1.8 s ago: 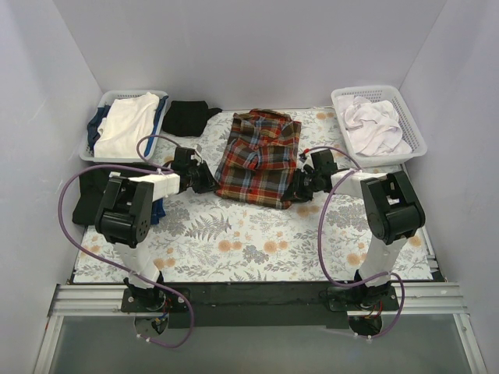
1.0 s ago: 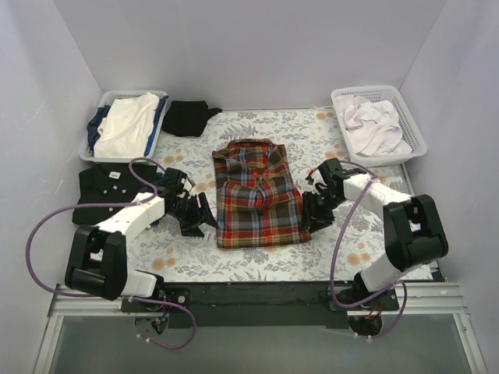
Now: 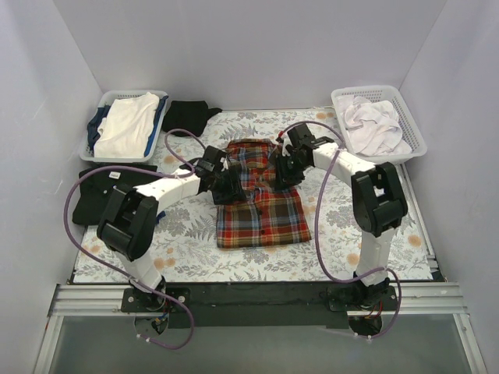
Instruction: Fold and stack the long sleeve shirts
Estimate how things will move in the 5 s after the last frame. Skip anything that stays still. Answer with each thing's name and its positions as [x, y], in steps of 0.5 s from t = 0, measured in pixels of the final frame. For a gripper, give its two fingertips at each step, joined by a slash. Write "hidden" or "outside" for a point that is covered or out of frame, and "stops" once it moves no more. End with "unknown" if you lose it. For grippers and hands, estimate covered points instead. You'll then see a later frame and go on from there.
red plaid long sleeve shirt: [258, 195] [255, 190] [253, 188] [253, 189] [253, 189] [255, 196] [260, 198] [258, 196] [248, 192] [240, 189] [240, 189]
robot's left gripper: [233, 202]/[245, 197] [233, 180]/[248, 175] [230, 164]/[248, 157] [194, 179]/[214, 168] [191, 213]/[210, 200] [200, 215]/[214, 200] [209, 208]/[210, 207] [204, 197]/[206, 196] [197, 188]/[199, 187] [189, 179]/[191, 178] [192, 170]/[194, 169]
robot's right gripper: [275, 188]/[281, 188] [275, 187]/[280, 186] [259, 208]/[265, 206] [279, 167]/[287, 166] [299, 185]/[306, 185] [300, 209]/[306, 210] [296, 188]/[304, 189] [259, 190]/[264, 189] [248, 196]/[252, 195] [285, 177]/[295, 177] [293, 198]/[300, 198]

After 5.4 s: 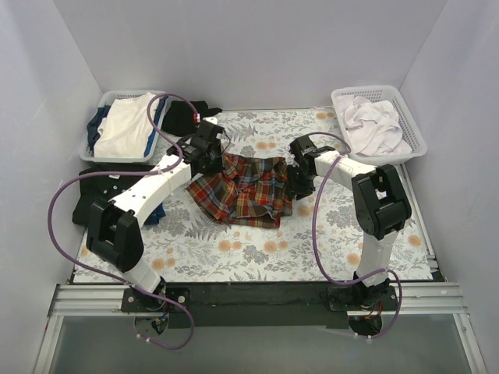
red plaid long sleeve shirt: [243, 189] [254, 191] [260, 191] [260, 191] [262, 191] [266, 191] [270, 192] [260, 196] stops
robot's left gripper: [216, 168]/[218, 167] [262, 173]/[264, 173] [267, 178]/[293, 183] [217, 162]/[242, 156] [227, 159]/[250, 153] [257, 157]/[277, 156] [248, 181]/[267, 181] [222, 202]/[245, 198] [217, 177]/[241, 171] [205, 208]/[223, 204] [201, 206]/[224, 202]
robot's right gripper: [290, 199]/[296, 199] [285, 199]/[291, 199] [304, 198]/[312, 199] [269, 198]/[276, 196] [272, 229]/[276, 228] [298, 226]/[302, 227] [305, 192]/[309, 193] [296, 169]/[312, 172] [287, 200]/[301, 204] [276, 196]/[286, 200] [270, 204]/[270, 204]

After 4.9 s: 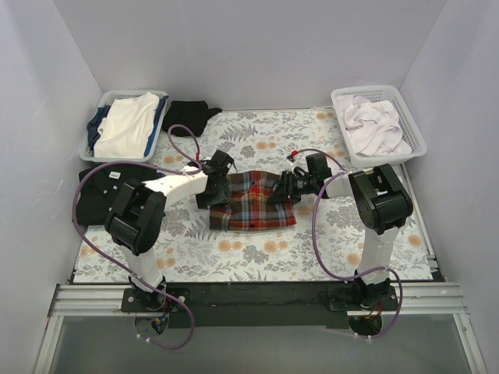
red plaid long sleeve shirt: [253, 201] [286, 173] [319, 144] [303, 159] [276, 182] [268, 189] [267, 189] [263, 196] [259, 199] stops
robot's left gripper: [207, 207]/[223, 204] [196, 173]/[222, 164] [184, 162]/[210, 150] [173, 164]/[198, 150] [162, 163]/[187, 149] [183, 185]/[206, 171] [218, 193]/[238, 180] [214, 196]/[235, 183] [220, 182]/[237, 173] [224, 180]/[235, 175] [229, 180]/[230, 179]
robot's right gripper: [268, 202]/[271, 203] [286, 193]/[287, 193] [340, 145]/[341, 145] [292, 169]/[292, 168] [231, 202]/[244, 181] [280, 176]/[301, 169] [289, 165]/[307, 165] [289, 195]/[303, 200] [285, 204]/[300, 208] [291, 186]/[308, 188] [294, 190]/[294, 190]

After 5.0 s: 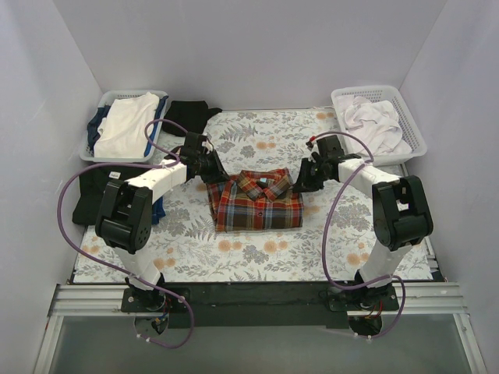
red plaid long sleeve shirt: [257, 201] [257, 201] [253, 198] [251, 197] [251, 197] [249, 196] [236, 190] [224, 184] [183, 186] [156, 188] [136, 190]
robot's left gripper: [228, 179]/[230, 178] [227, 180]/[228, 179] [211, 182]/[213, 182] [201, 193]/[202, 193] [185, 203]/[208, 191] [207, 218]/[225, 204] [218, 205]/[220, 204] [186, 183]/[188, 182] [145, 185]/[147, 185] [118, 187]/[121, 186] [92, 190]/[94, 188]
robot's right gripper: [294, 190]/[295, 190] [295, 183]/[295, 183] [284, 166]/[284, 166] [269, 167]/[270, 167] [269, 165]/[275, 166] [278, 150]/[286, 151] [280, 157]/[287, 159] [284, 160]/[291, 162] [286, 169]/[293, 170] [290, 183]/[296, 184] [289, 189]/[294, 190]

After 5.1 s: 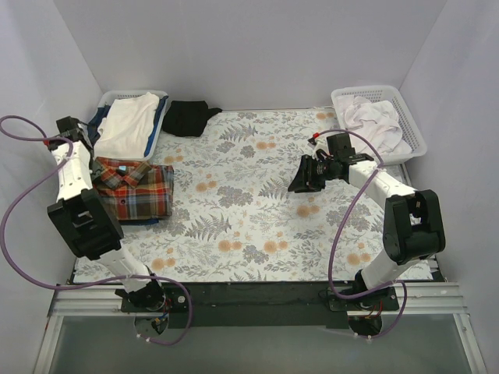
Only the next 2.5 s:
red plaid long sleeve shirt: [132, 190] [121, 189] [116, 190] stops
robot's left gripper: [90, 189]/[92, 188] [76, 187]/[85, 179] [125, 170]/[150, 155] [176, 166]/[204, 155] [221, 179]/[250, 177] [217, 177]/[246, 176]
robot's right gripper: [288, 189]/[294, 190] [288, 188]/[294, 190] [288, 187]/[294, 189] [303, 174]/[310, 174] [334, 175]/[343, 175] [335, 174]/[345, 174]

